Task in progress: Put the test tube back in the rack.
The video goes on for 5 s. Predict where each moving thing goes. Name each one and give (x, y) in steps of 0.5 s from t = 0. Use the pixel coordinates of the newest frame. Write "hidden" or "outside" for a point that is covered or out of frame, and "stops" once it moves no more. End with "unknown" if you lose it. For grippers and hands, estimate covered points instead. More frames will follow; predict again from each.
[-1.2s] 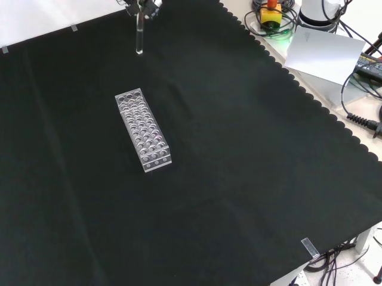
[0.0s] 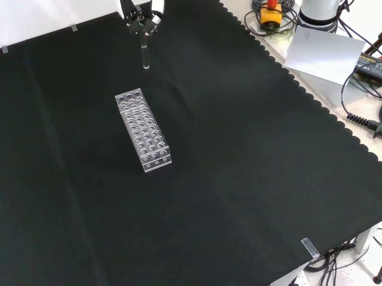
clear glass test tube: (144, 44) (144, 50) (143, 58) (141, 66) (137, 73) (134, 79) (134, 81) (137, 83) (138, 84) stops
robot's hand: (140, 28) (139, 32) (139, 48) (136, 55) (133, 66) (129, 70) (128, 72) (132, 75) (133, 76) (133, 78) (134, 80)

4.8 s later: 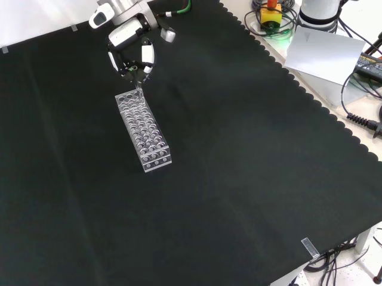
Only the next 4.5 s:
clear glass test tube: (138, 87) (139, 88) (139, 90) (139, 91) (139, 93) (140, 96) (142, 99) (143, 100) (139, 104) (139, 104)
robot's hand: (134, 79) (134, 81) (135, 83) (135, 85) (135, 87) (138, 91) (140, 95) (141, 98) (139, 94) (131, 86)

